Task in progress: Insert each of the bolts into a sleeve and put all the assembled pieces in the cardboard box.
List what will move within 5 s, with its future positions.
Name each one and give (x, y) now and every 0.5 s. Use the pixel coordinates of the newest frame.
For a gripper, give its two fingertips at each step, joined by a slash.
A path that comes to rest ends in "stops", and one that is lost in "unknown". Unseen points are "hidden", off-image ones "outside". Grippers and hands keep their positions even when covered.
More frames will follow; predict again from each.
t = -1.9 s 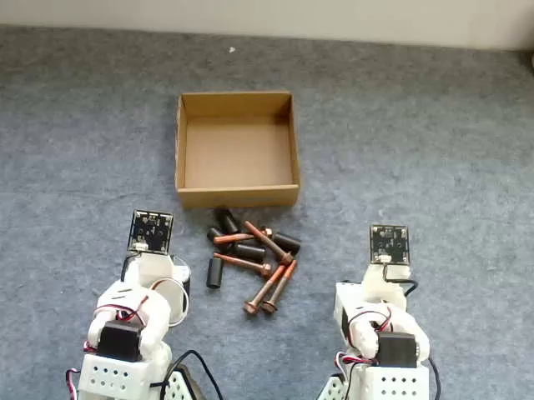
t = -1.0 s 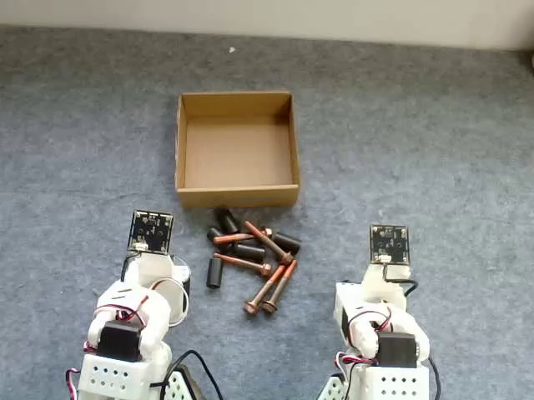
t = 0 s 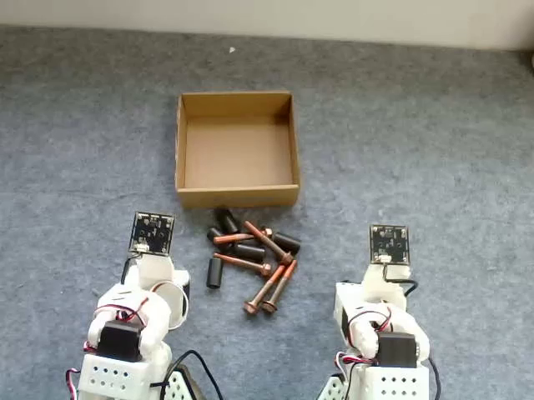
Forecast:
copper bolt: (269, 242) (269, 242) (269, 242) (269, 242) (269, 242) (269, 242) (268, 245) (268, 248) (271, 252) stops
copper bolt: (264, 289) (264, 289) (264, 289) (264, 289) (264, 289) (264, 289) (264, 291) (265, 294) (265, 298) stops
copper bolt: (280, 287) (280, 287) (280, 287) (280, 287) (280, 287) (280, 287) (281, 288) (283, 290) (286, 294) stops
left gripper: (157, 270)/(165, 272) (144, 270)/(152, 272) (139, 269)/(147, 271) (140, 270)/(148, 271) (141, 270)/(149, 272) (141, 270)/(149, 272) (141, 270)/(149, 272) (139, 267)/(149, 271) (134, 259)/(148, 268) (140, 246)/(154, 267) (186, 232)/(192, 266)
right gripper: (371, 278)/(380, 278) (372, 266)/(386, 266) (356, 253)/(376, 247) (310, 242)/(334, 227) (276, 241)/(299, 221) (278, 251)/(296, 230) (280, 252)/(294, 236) (289, 247)/(302, 235) (312, 233)/(326, 224) (344, 223)/(359, 219) (399, 227)/(415, 231)

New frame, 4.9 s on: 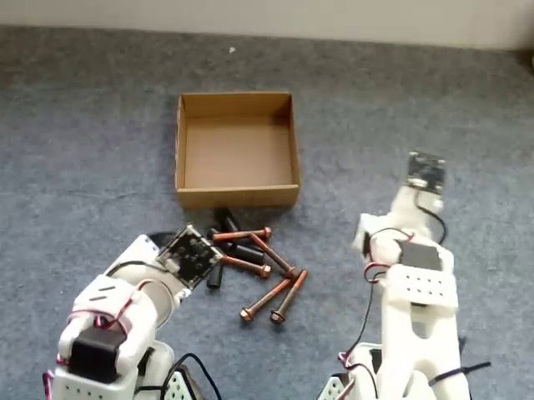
copper bolt: (274, 255) (274, 255) hidden hidden hidden hidden hidden hidden (220, 198) (223, 195) (226, 192)
copper bolt: (243, 263) (243, 263) hidden hidden hidden hidden (236, 277) stops
black sleeve: hidden hidden hidden hidden hidden hidden hidden hidden (355, 192) (306, 205) (258, 217)
black sleeve: (249, 253) hidden hidden hidden hidden hidden hidden hidden (239, 263) stops
left gripper: (176, 233)/(184, 267) (224, 227)/(222, 262) (245, 235)/(238, 265) (266, 244)/(254, 268) (265, 245)/(255, 264) (264, 245)/(257, 259) (262, 236)/(259, 245) (239, 205)/(248, 214) (220, 180)/(239, 189) (219, 178)/(242, 184) (218, 176)/(244, 179)
right gripper: (392, 227)/(408, 229) (427, 228)/(441, 237) (428, 228)/(441, 237) (429, 228)/(442, 237) (429, 228)/(442, 237) (429, 228)/(442, 237) (429, 228)/(442, 237) (387, 207)/(404, 212) (344, 193)/(364, 194) (296, 210)/(314, 201) (248, 226)/(264, 209)

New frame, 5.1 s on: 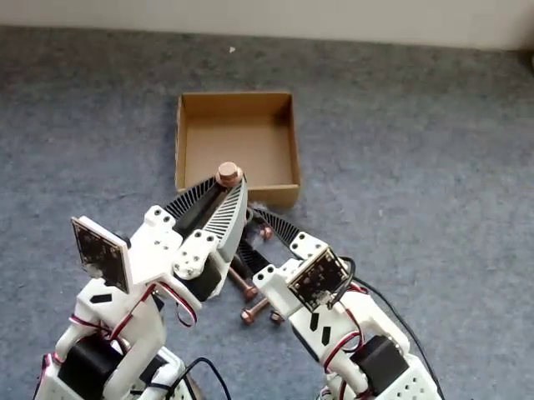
copper bolt: (227, 192) (230, 193) (237, 198) (246, 227) (294, 210) (275, 165) (266, 144) (270, 159) (278, 162) stops
black sleeve: (248, 220) (246, 221) (246, 224) (247, 228) (294, 212) (275, 167) (264, 140) hidden (285, 171) stops
left gripper: (218, 176)/(244, 177) (222, 177)/(247, 179) (229, 183)/(252, 188) (229, 214)/(261, 233) (138, 210)/(175, 214) (118, 225)/(156, 228) (107, 233)/(145, 236) stops
right gripper: (239, 229)/(254, 210) (237, 230)/(253, 213) (237, 233)/(254, 218) (240, 233)/(258, 209) (281, 205)/(305, 198) (265, 167)/(285, 159) (256, 150)/(276, 141) (261, 162)/(282, 154) (240, 208)/(260, 193) (231, 250)/(250, 232) (232, 266)/(249, 249)

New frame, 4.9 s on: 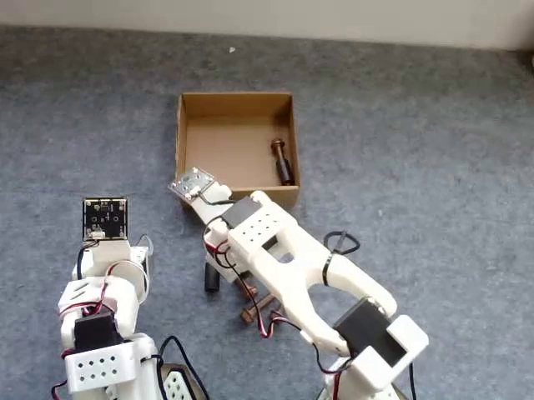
black sleeve: hidden hidden hidden hidden (355, 221) (383, 215) (385, 214) (385, 214) (385, 214) (376, 215) (348, 218)
left gripper: (107, 233)/(145, 236) (107, 233)/(145, 236) (107, 233)/(145, 236) (137, 222)/(172, 232) (167, 210)/(199, 228) (221, 202)/(234, 234) (243, 208)/(245, 238) (247, 220)/(248, 239) (249, 224)/(251, 234) (252, 198)/(256, 208) (254, 182)/(266, 192)
right gripper: (232, 265)/(249, 248) (234, 269)/(247, 256) (243, 231)/(255, 218) (300, 230)/(312, 219) (357, 229)/(368, 220) (381, 224)/(393, 214) (383, 223)/(395, 213) (383, 223)/(395, 213) (383, 223)/(395, 213) (371, 223)/(386, 216) (337, 223)/(358, 223)

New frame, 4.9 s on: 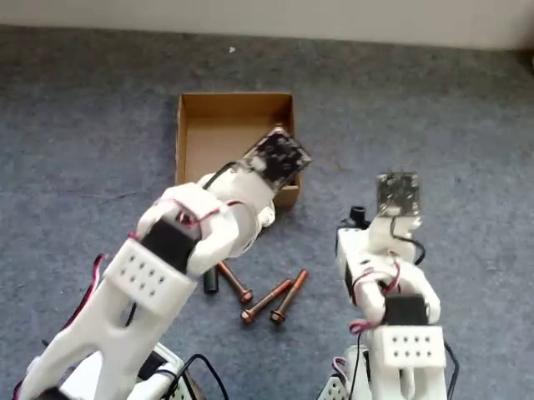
copper bolt: hidden hidden (246, 177) (243, 185) (241, 193) (242, 208) (259, 218) (277, 224) (282, 217) (265, 169) (265, 169)
black sleeve: (358, 217) (308, 224) (268, 230) (263, 231) (258, 233) (257, 233) (266, 229) (277, 227) (281, 219) (265, 170) (266, 171)
left gripper: (256, 185)/(267, 195) (247, 172)/(264, 178) (240, 164)/(261, 166) (236, 172)/(258, 174) (232, 180)/(255, 181) (233, 193)/(256, 196) (219, 205)/(244, 213) (189, 216)/(218, 229) (133, 234)/(169, 240) stops
right gripper: (347, 222)/(368, 223) (298, 230)/(318, 223) (258, 237)/(276, 223) (253, 241)/(270, 224) (248, 245)/(263, 225) (248, 245)/(262, 222) (256, 236)/(273, 217) (264, 229)/(285, 216) (269, 221)/(290, 211) (251, 180)/(272, 169) (239, 196)/(260, 182)

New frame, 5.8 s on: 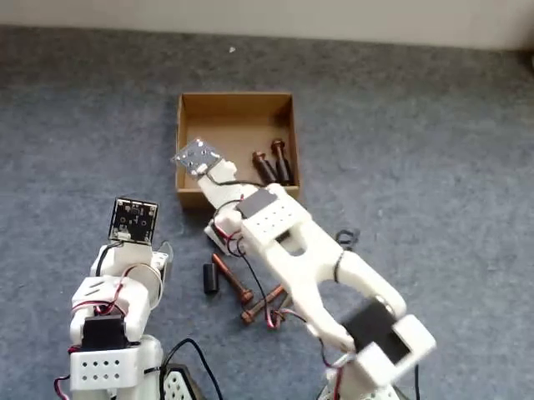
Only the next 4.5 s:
black sleeve: hidden hidden hidden hidden (349, 203) (393, 197) (403, 199) stops
black sleeve: (210, 278) (209, 279) (209, 279) (209, 279) (209, 279) (209, 279) hidden hidden (200, 296) (195, 295)
left gripper: (133, 235)/(169, 242) (133, 235)/(169, 242) (133, 235)/(169, 242) (133, 235)/(169, 242) (142, 222)/(165, 252) (192, 235)/(195, 270) (219, 262)/(210, 293) (233, 266)/(223, 288) (232, 262)/(227, 271) (229, 240)/(227, 249)
right gripper: (221, 223)/(240, 203) (222, 225)/(238, 210) (231, 225)/(244, 213) (276, 215)/(289, 204) (350, 212)/(361, 202) (390, 206)/(403, 198) (400, 208)/(413, 200) stops

